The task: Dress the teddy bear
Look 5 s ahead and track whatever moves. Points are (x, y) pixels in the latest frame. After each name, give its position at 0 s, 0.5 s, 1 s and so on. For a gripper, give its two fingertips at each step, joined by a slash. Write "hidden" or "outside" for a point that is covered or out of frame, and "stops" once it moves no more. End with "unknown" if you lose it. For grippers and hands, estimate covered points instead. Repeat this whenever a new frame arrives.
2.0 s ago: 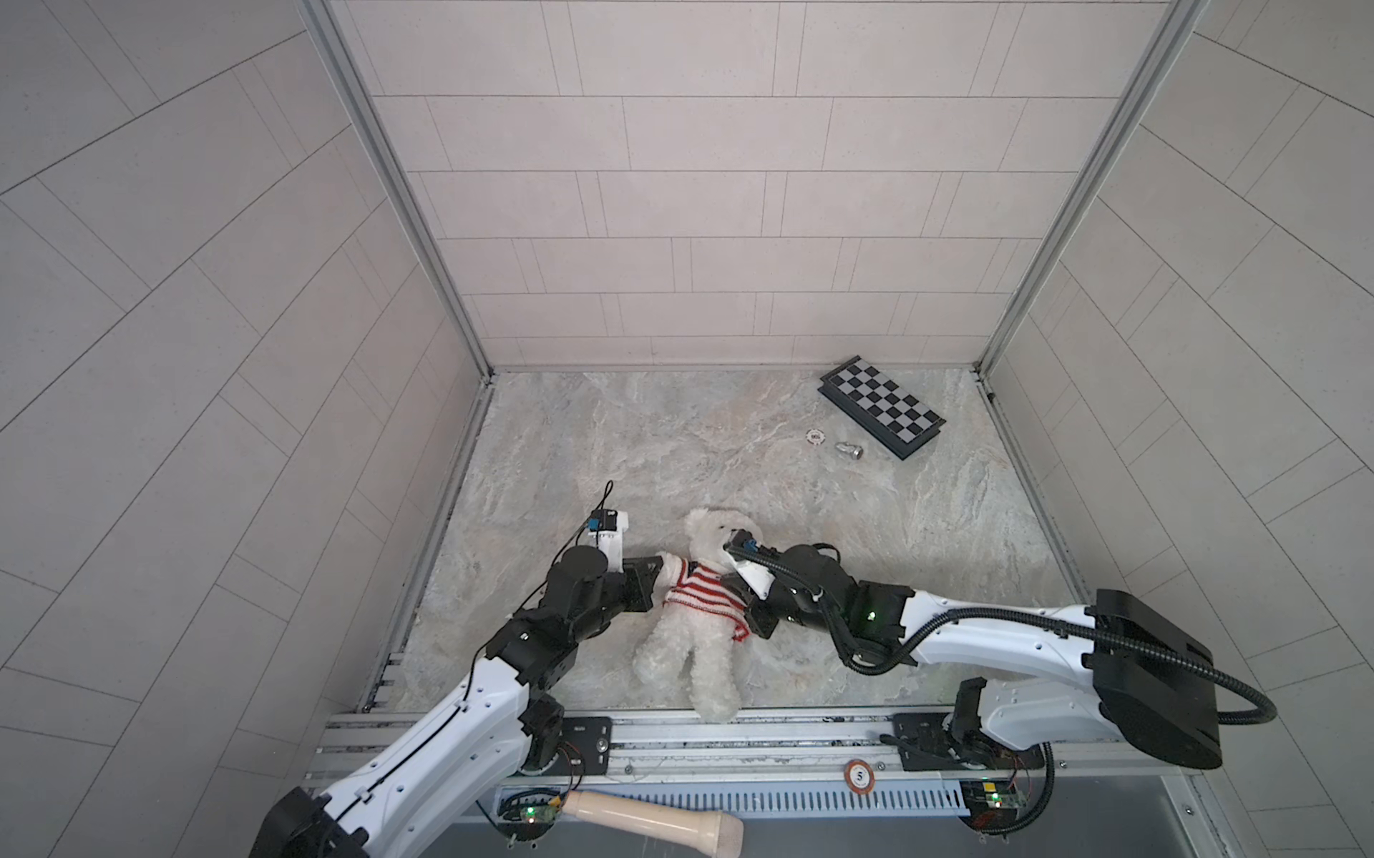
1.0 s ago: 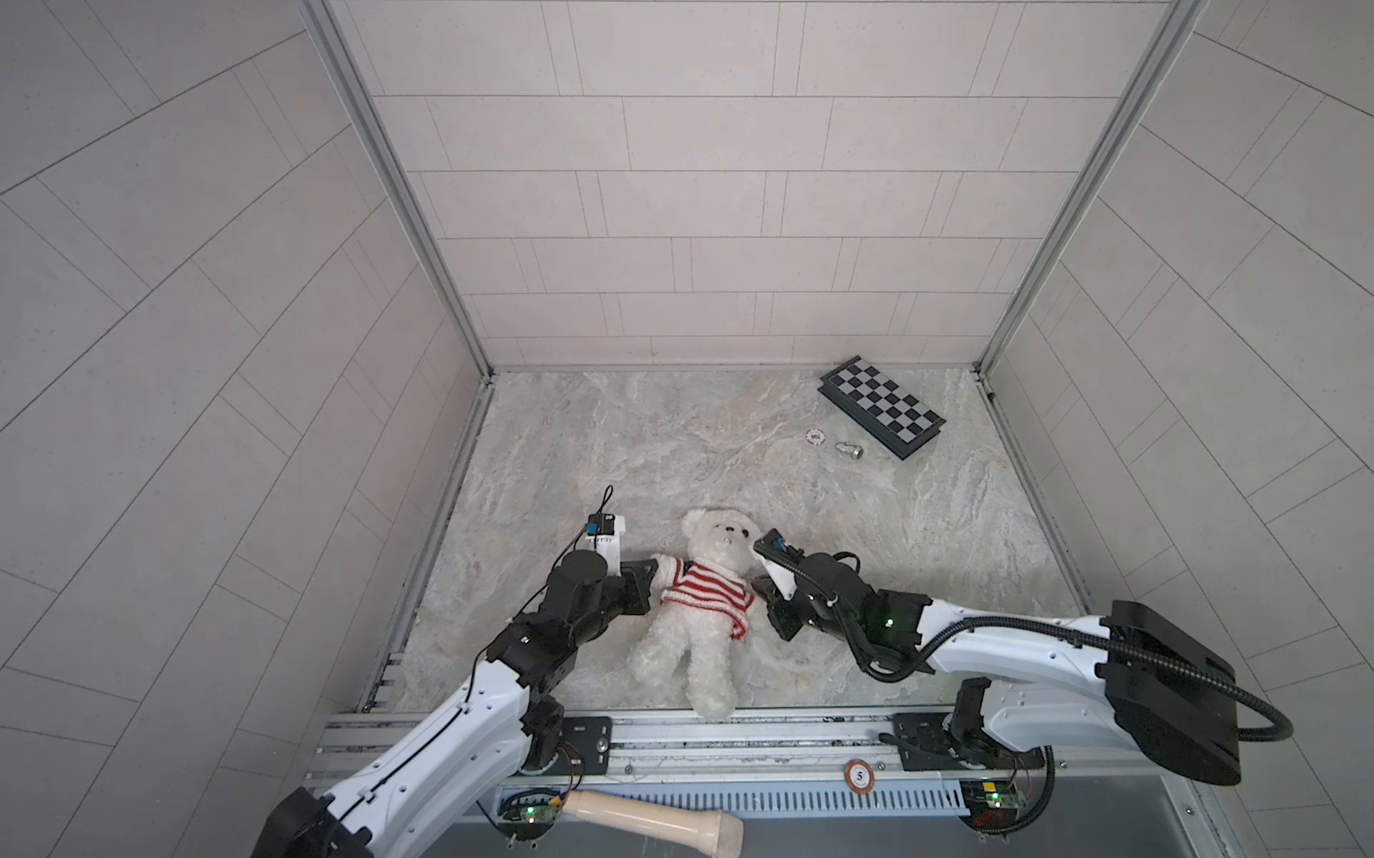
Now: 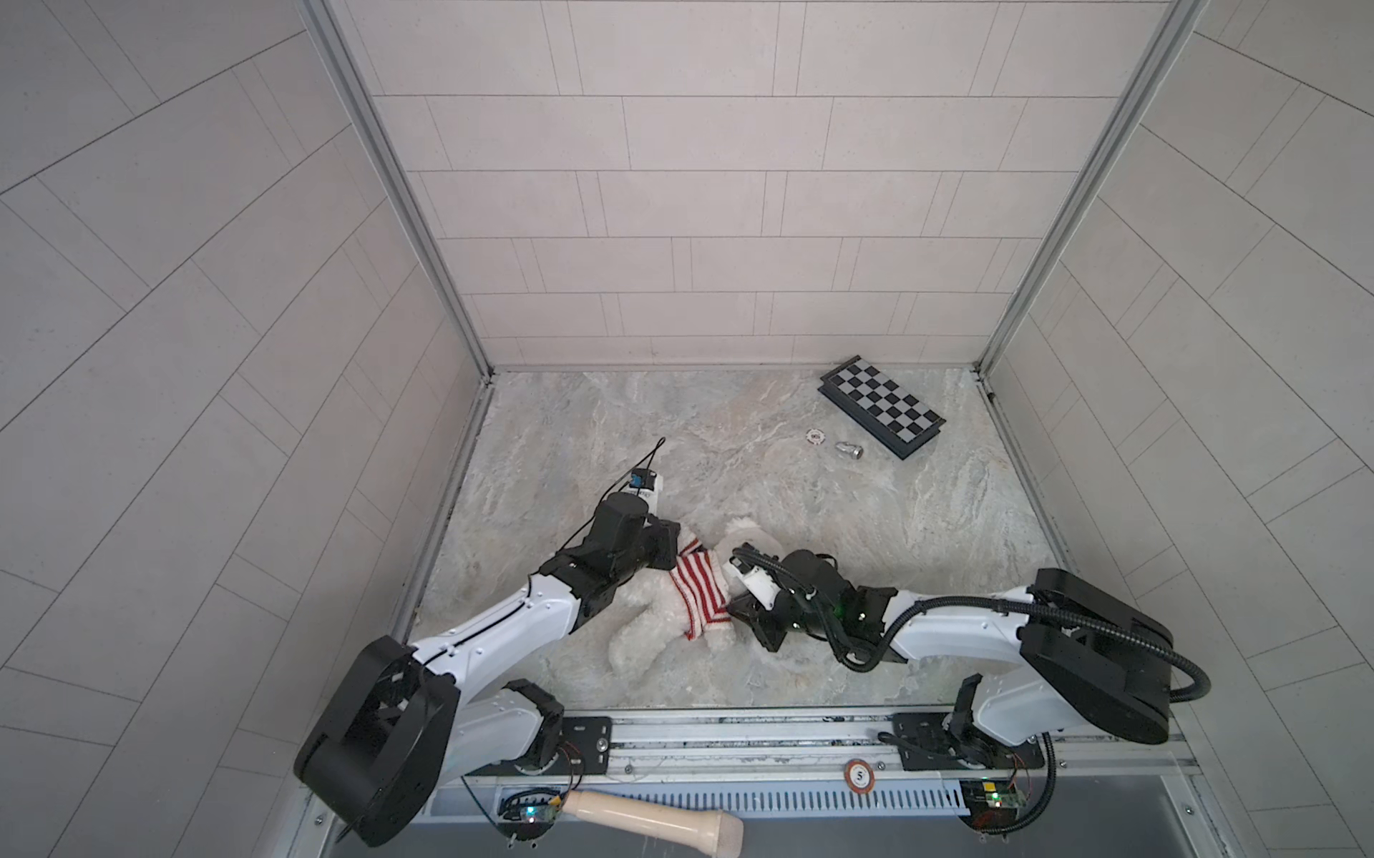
left gripper: (681, 530)/(676, 556) (681, 544)/(672, 574) (687, 577)/(681, 602) (693, 611)/(691, 631) (688, 583)/(685, 604) (681, 554)/(677, 576) (678, 536)/(673, 558) (680, 543)/(674, 563) (677, 561)/(674, 576) stops
right gripper: (732, 611)/(730, 601) (742, 605)/(740, 593) (734, 606)/(732, 593) (726, 607)/(724, 594) (732, 602)/(737, 583) (741, 607)/(752, 584) (753, 617)/(765, 593) (754, 600)/(763, 580) (745, 565)/(750, 550) (739, 560)/(741, 545) (736, 575)/(735, 557)

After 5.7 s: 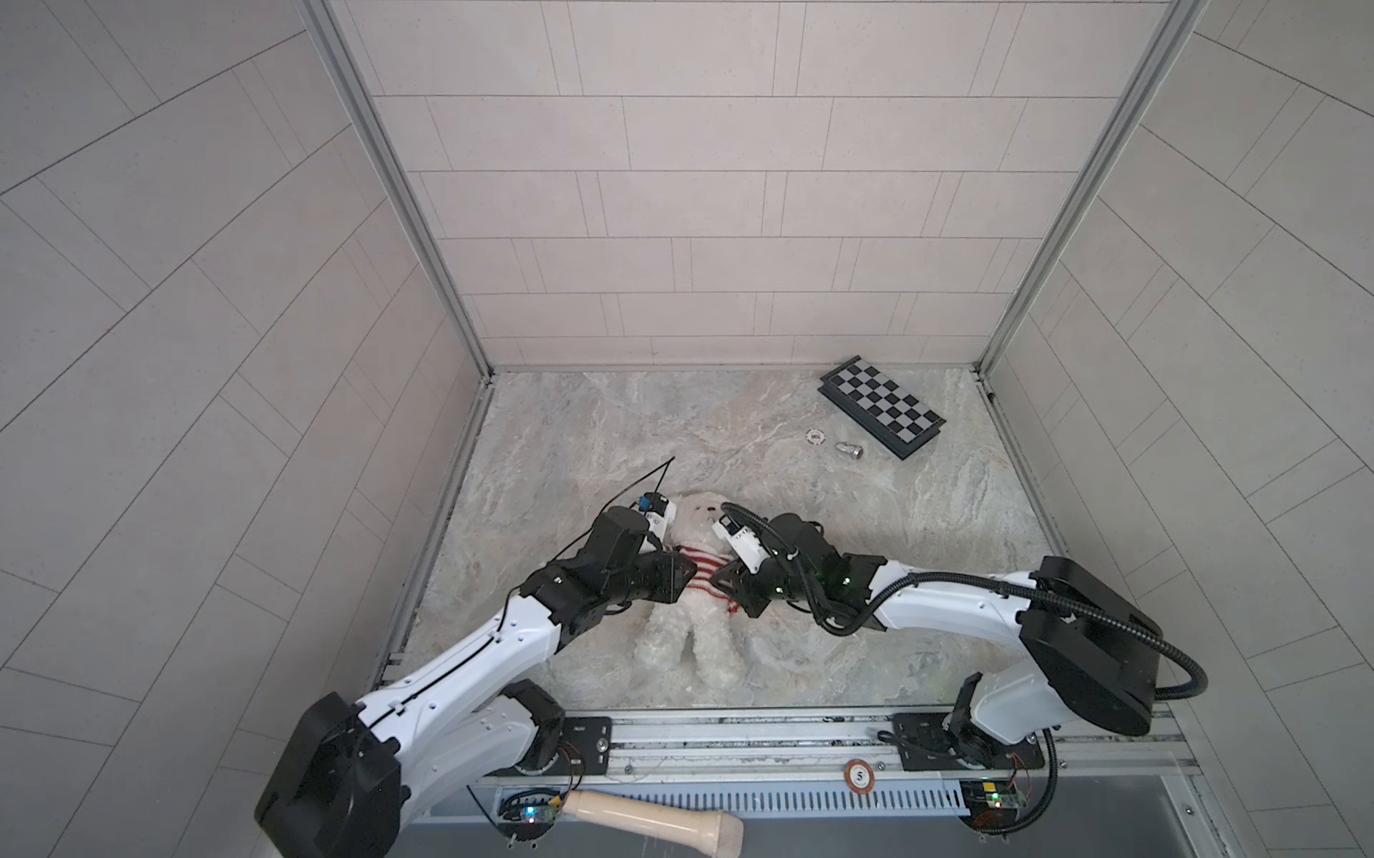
white teddy bear: (696, 588) (696, 588) (696, 588) (694, 586) (693, 586) (693, 586) (694, 583) (698, 579) (709, 565) (721, 551) (730, 541)
red and white striped sweater: (706, 575) (704, 575) (701, 575) (698, 575) (698, 575) (698, 575) (698, 573) (700, 568) (711, 553) (723, 539) (732, 528)
left gripper: (693, 562)/(689, 575) (689, 556)/(686, 570) (685, 549)/(682, 564) (681, 544)/(677, 560) (665, 539)/(659, 563) (658, 544)/(653, 569) (653, 547)/(648, 568) (651, 546)/(647, 564) (663, 529)/(660, 550) (675, 511)/(672, 536) (663, 490)/(666, 522)
right gripper: (732, 596)/(726, 573) (730, 583)/(726, 564) (729, 570)/(726, 555) (731, 563)/(729, 551) (748, 586)/(761, 567) (748, 597)/(762, 577) (748, 591)/(759, 575) (752, 581)/(761, 568) (765, 569)/(779, 556) (778, 557)/(797, 544) (808, 548)/(824, 527)

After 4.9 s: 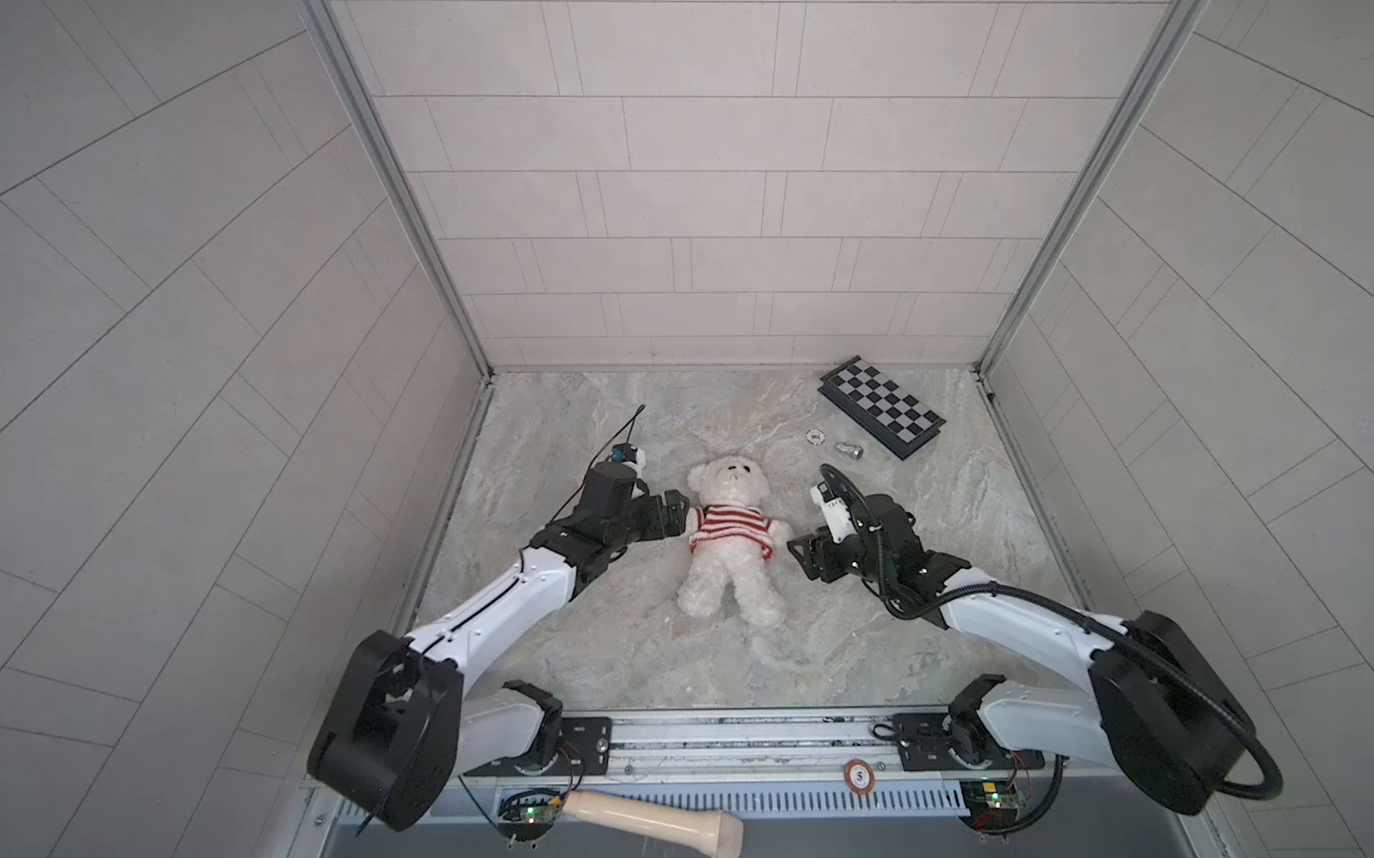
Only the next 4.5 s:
left gripper: (685, 498)/(683, 526) (571, 488)/(606, 503) (499, 512)/(568, 490) (500, 524)/(568, 505) (502, 528)/(568, 509) (502, 517)/(566, 498) (504, 503)/(566, 484) (508, 492)/(571, 474) (515, 485)/(578, 471) (522, 483)/(584, 472)
right gripper: (788, 547)/(811, 534) (865, 545)/(868, 506) (888, 538)/(897, 498) (890, 546)/(897, 507) (886, 549)/(893, 511) (886, 519)/(923, 501) (888, 489)/(954, 489) stops

